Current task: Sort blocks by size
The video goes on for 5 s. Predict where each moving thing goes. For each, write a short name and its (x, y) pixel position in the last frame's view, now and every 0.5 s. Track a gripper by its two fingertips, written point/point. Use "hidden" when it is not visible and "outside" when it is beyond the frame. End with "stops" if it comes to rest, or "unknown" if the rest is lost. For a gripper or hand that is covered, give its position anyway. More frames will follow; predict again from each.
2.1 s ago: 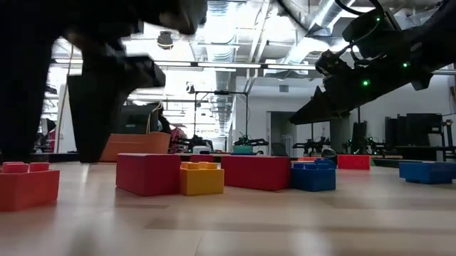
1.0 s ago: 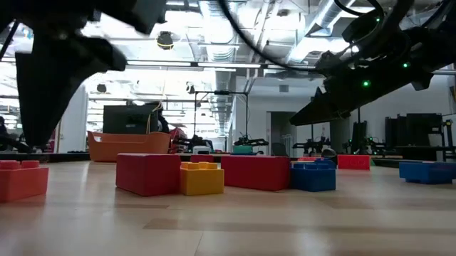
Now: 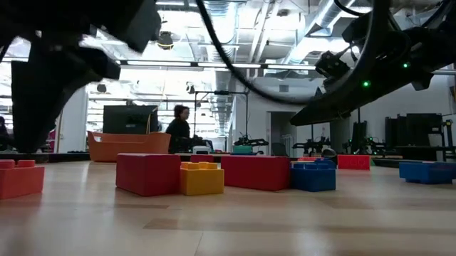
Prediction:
small red studded block: (14, 179) (14, 179) (14, 179) (13, 179) (71, 142) (149, 97) (141, 119) hidden hidden hidden hidden
robot's left gripper: (17, 148)/outside (31, 154)/outside (34, 166)/outside (25, 191)/outside (77, 139)/(59, 144) (165, 92)/(164, 96) (147, 119)/(151, 121) (147, 128)/(151, 130) (194, 112)/(196, 114) (180, 147)/(185, 149) (168, 150)/(174, 154)
robot's right gripper: (290, 123)/(294, 124) (290, 123)/(294, 124) (290, 123)/(294, 124) (290, 123)/(294, 124) (289, 122)/(294, 124) (287, 118)/(291, 119) (287, 114)/(290, 115) (287, 114)/(290, 115) (286, 115)/(290, 116) (286, 112)/(289, 113) (285, 110)/(288, 112)

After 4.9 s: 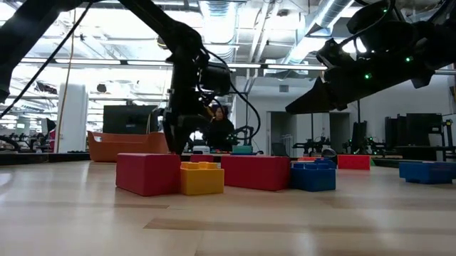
robot's left gripper: (170, 150)/(176, 154) (168, 151)/(173, 154) (165, 160)/(169, 164) (165, 161)/(167, 163) (175, 124)/(178, 126) (132, 114)/(136, 118) (133, 111)/(138, 115) (179, 94)/(172, 93) (212, 132)/(211, 136) (235, 138)/(237, 143) (238, 150)/(240, 154)
robot's right gripper: (285, 110)/(288, 112) (285, 110)/(288, 112) (286, 110)/(288, 112) (285, 110)/(288, 111) (286, 110)/(288, 112) (286, 111)/(289, 113) (286, 112)/(289, 113) (288, 118)/(291, 119) (290, 123)/(293, 123) (294, 131)/(297, 130) (292, 128)/(296, 128)

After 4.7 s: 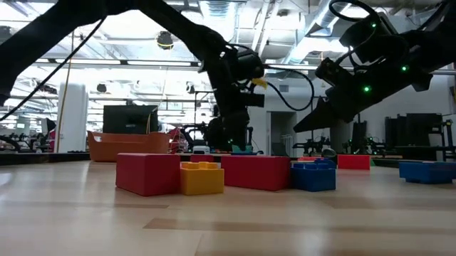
large blue block: hidden hidden hidden (225, 137) (165, 97) (93, 65) hidden hidden hidden hidden hidden
robot's left gripper: (241, 145)/(242, 149) (237, 156)/(239, 159) (236, 160)/(237, 161) (215, 138)/(215, 139) (159, 90)/(157, 84) (24, 51)/(15, 41) outside outside (172, 69)/(176, 72) (196, 88)/(203, 92) (196, 98)/(203, 101)
robot's right gripper: (294, 130)/(297, 130) (292, 127)/(295, 127) (292, 127)/(295, 127) (292, 128)/(296, 127) (293, 130)/(296, 129) (292, 127)/(296, 128) (292, 125)/(295, 126) (295, 114)/(291, 114) (279, 114)/(281, 111) (266, 154)/(270, 151) (261, 171)/(265, 166)

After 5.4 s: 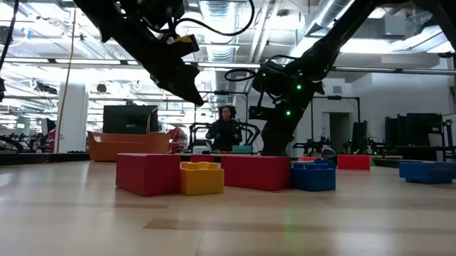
small yellow rounded block: hidden hidden hidden hidden hidden hidden (278, 149) (261, 121) (241, 77) (228, 55) (214, 31)
robot's left gripper: (195, 99)/(202, 103) (196, 100)/(202, 103) (199, 100)/(204, 103) (199, 101)/(204, 104) (191, 108)/(196, 112) (191, 109)/(196, 113) (195, 105)/(198, 110) (206, 89)/(207, 96) (212, 66)/(209, 77) (217, 43)/(212, 63) (220, 37)/(217, 58)
robot's right gripper: (267, 173)/(269, 170) (272, 142)/(272, 141) (281, 157)/(270, 148) (285, 162)/(270, 155) (292, 167)/(277, 161) (292, 169)/(280, 165) (283, 141)/(277, 142) (261, 122)/(255, 128) (238, 67)/(232, 79) (224, 49)/(220, 63) (213, 25)/(210, 41)

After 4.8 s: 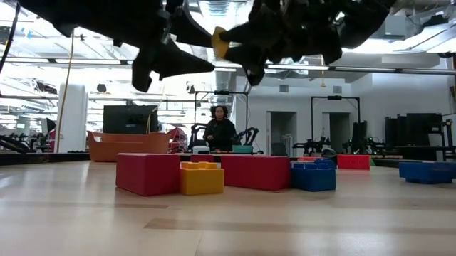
small yellow rounded block: (221, 42) (214, 31) (213, 31) (209, 50) (204, 78) hidden hidden hidden hidden hidden hidden
large blue studded block: (427, 172) (427, 172) (427, 172) (427, 172) (427, 172) (427, 172) (427, 172) (427, 172) (427, 172) (400, 148) (330, 88)
robot's left gripper: (219, 44)/(214, 66) (221, 27)/(219, 49) (221, 27)/(220, 41) (220, 43)/(218, 55) (195, 89)/(199, 96) (147, 126)/(156, 130) (156, 110)/(167, 115) (182, 100)/(188, 96) (177, 88)/(183, 83) (178, 88)/(183, 84) (182, 91)/(186, 88)
robot's right gripper: (219, 33)/(214, 49) (210, 27)/(208, 43) (210, 26)/(208, 43) (246, 61)/(244, 76) (268, 113)/(268, 122) (270, 112)/(269, 121) (284, 99)/(273, 109) (386, 145)/(362, 141) (437, 155)/(396, 149) (455, 197)/(410, 184) (361, 148)/(345, 146)

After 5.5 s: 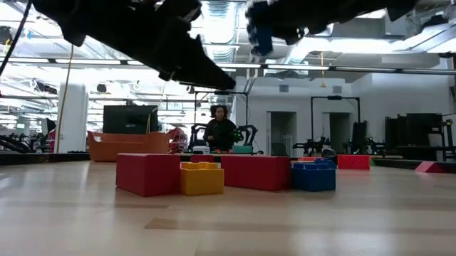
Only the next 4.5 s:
large blue studded block: (260, 28) (244, 15) (240, 11) (226, 8) (44, 32) hidden hidden hidden hidden hidden
robot's left gripper: (228, 84)/(234, 83) (238, 70)/(246, 66) (249, 34)/(254, 26) (243, 28)/(245, 24) (21, 23)/outside outside outside (157, 73)/(156, 63) (185, 111)/(189, 110) (191, 105)/(194, 104)
robot's right gripper: (249, 19)/(245, 28) (235, 2)/(233, 11) outside/(231, 6) (244, 5)/(239, 17) (268, 63)/(260, 69) (269, 76)/(261, 79) (317, 119)/(304, 115) (323, 130)/(326, 124) (353, 160)/(354, 155) (357, 173)/(357, 170)

